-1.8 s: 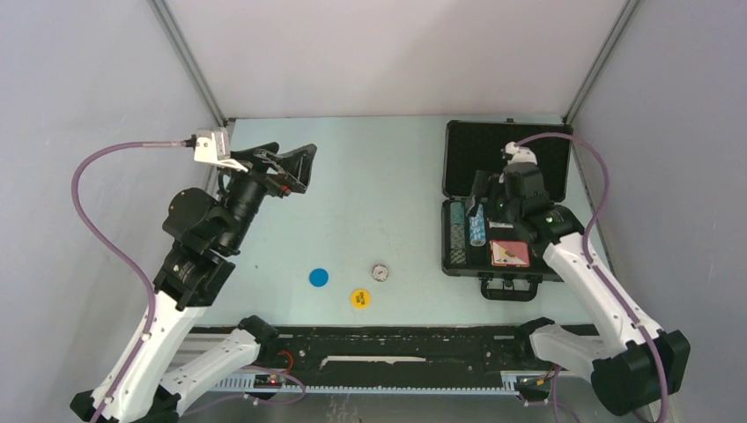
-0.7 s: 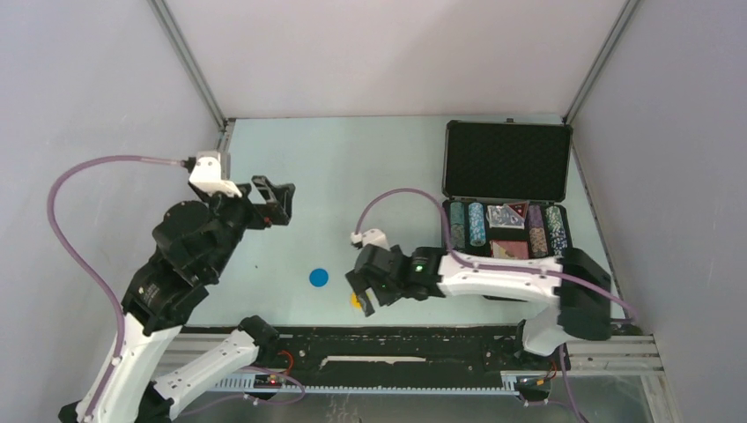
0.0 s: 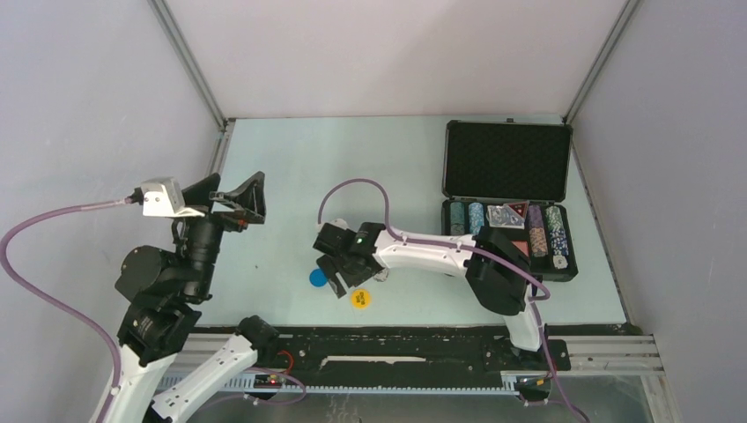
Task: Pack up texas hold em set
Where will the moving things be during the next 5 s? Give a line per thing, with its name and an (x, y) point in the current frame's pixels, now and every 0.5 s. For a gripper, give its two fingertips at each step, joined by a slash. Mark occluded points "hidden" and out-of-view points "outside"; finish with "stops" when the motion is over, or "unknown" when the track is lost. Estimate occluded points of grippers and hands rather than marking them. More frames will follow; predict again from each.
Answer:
yellow big blind button: (361, 299) (361, 299) (360, 299) (357, 299) hidden (516, 241) (523, 250) stops
robot's right gripper: (343, 291)/(368, 275) (348, 301)/(369, 286) (351, 305)/(368, 291) (350, 302)/(364, 290) (398, 230)/(415, 223) (509, 234)/(525, 242) (530, 244)/(542, 259) (519, 243)/(530, 258) (514, 237)/(531, 260) (443, 220)/(473, 227) (320, 279)/(344, 261)

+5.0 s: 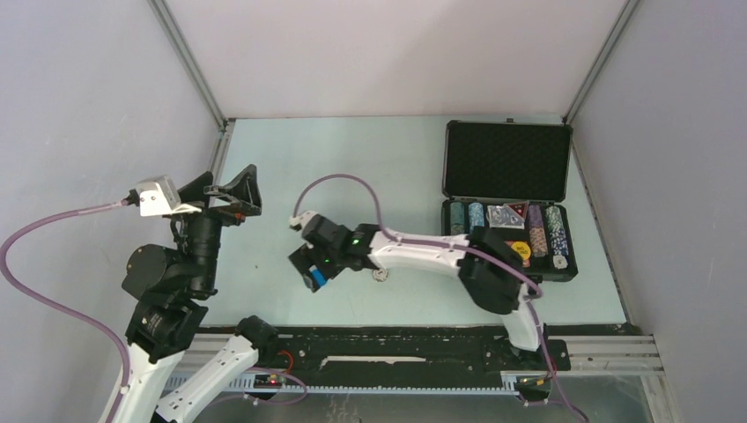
blue round button: (319, 277) (319, 277) hidden hidden hidden hidden (505, 245) (502, 248) stops
robot's right gripper: (310, 282)/(333, 262) (312, 289)/(334, 267) (311, 289)/(327, 271) (311, 287)/(327, 270) (316, 282)/(327, 271) (352, 246)/(366, 237) (474, 232)/(490, 236) (499, 246)/(513, 256) (494, 245)/(508, 254) (494, 245)/(509, 254) (488, 245)/(510, 256)

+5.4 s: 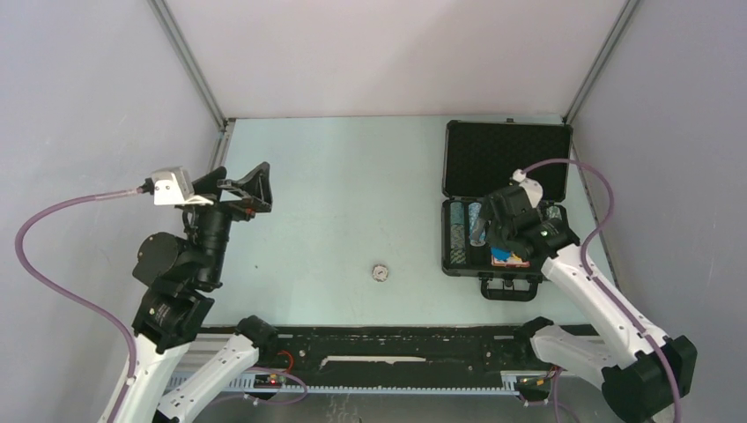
robot's left gripper: (226, 166)/(266, 161) (233, 163)/(273, 159) (229, 165)/(269, 160) (228, 165)/(268, 161) (228, 165)/(268, 161) (228, 165)/(268, 161) (228, 165)/(268, 161) (228, 165)/(268, 161) (229, 165)/(269, 161) (244, 169)/(283, 164) (261, 199)/(293, 192)
robot's right gripper: (477, 233)/(506, 242) (389, 276)/(416, 257) (370, 289)/(389, 264) (377, 288)/(395, 265) (377, 285)/(392, 266) (374, 280)/(387, 264) (374, 281)/(385, 266) (374, 281)/(385, 266) (375, 280)/(383, 270) (376, 278)/(385, 268) (380, 274)/(391, 265)

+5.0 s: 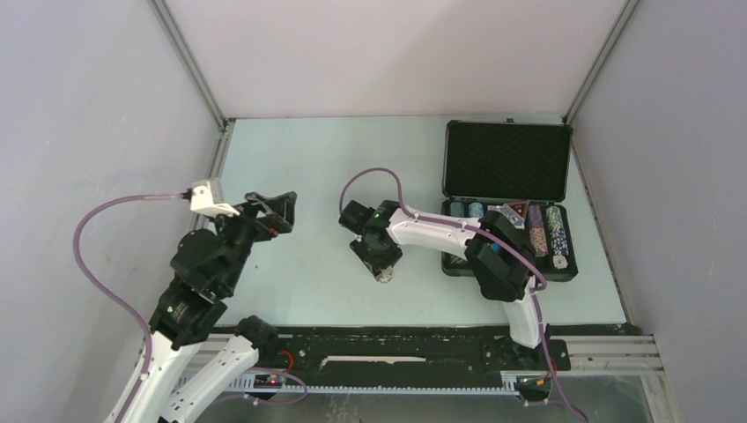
white poker chip: (384, 270) (397, 263) (405, 256) (400, 254) hidden hidden hidden hidden hidden (384, 256) (381, 245)
robot's left gripper: (260, 198)/(293, 192) (260, 228)/(286, 212) (330, 237)/(340, 218) (374, 244)/(381, 232) (383, 250)/(389, 240) (389, 254)/(393, 248) (392, 257)/(395, 252) (393, 256)/(395, 253) (393, 255)/(394, 254) (384, 251)/(386, 249) (380, 235)/(381, 237)
robot's right gripper: (380, 274)/(391, 265) (391, 267)/(402, 258) (400, 265)/(410, 255) (390, 263)/(400, 252) (390, 263)/(399, 252) (390, 263)/(399, 251) (390, 264)/(399, 251) (388, 262)/(395, 248) (387, 260)/(394, 247) (385, 266)/(404, 238) (394, 259)/(408, 250)

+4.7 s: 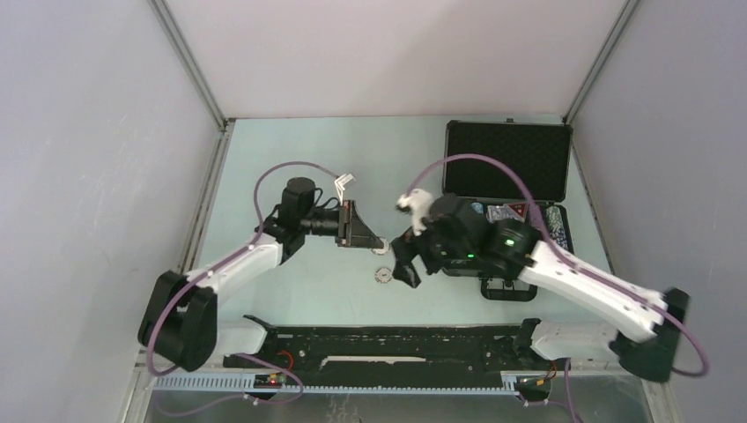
white poker chip: (381, 247) (381, 243) (376, 244) (379, 236) (384, 229) (386, 232) (422, 231) (470, 244) (476, 246) stops
robot's left gripper: (381, 245)/(383, 245) (380, 239)/(381, 241) (377, 241)/(377, 244) (380, 236)/(380, 238) (384, 229)/(384, 231) (386, 228)/(387, 230) (422, 227)/(425, 230) (474, 242)/(477, 247) (480, 241)/(482, 246) stops
robot's right gripper: (396, 272)/(418, 250) (382, 251)/(390, 245) (375, 253)/(375, 249) (375, 247)/(375, 244) (381, 237)/(381, 236) (392, 229)/(395, 228) (480, 201)/(500, 206) (519, 203)/(552, 214) stops

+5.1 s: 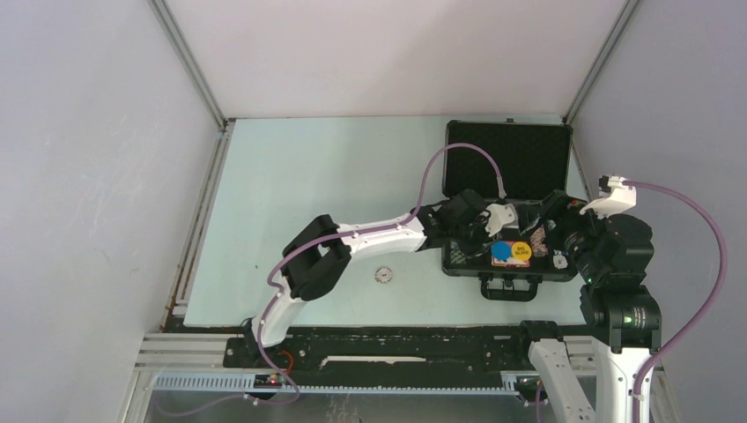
white poker chip: (383, 275) (383, 275) (383, 275) (383, 275) (383, 275) (383, 275) (383, 275) (385, 275) (387, 273) (396, 256) (394, 243)
robot's left gripper: (480, 237)/(485, 249) (462, 208)/(481, 237) (352, 194)/(378, 210) (270, 193)/(305, 199) (254, 204)/(291, 205) (254, 204)/(291, 206) (254, 204)/(291, 206) (253, 204)/(290, 206) (266, 205)/(301, 205) (326, 248)/(342, 241) (368, 259)/(379, 255)
robot's right gripper: (520, 204)/(554, 213) (526, 202)/(560, 214) (491, 220)/(522, 229) (400, 261)/(433, 264) (365, 256)/(395, 266) (369, 272)/(397, 282) (373, 273)/(394, 281) (375, 273)/(387, 278) (385, 270)/(396, 276) (392, 253)/(404, 261) (388, 240)/(399, 250)

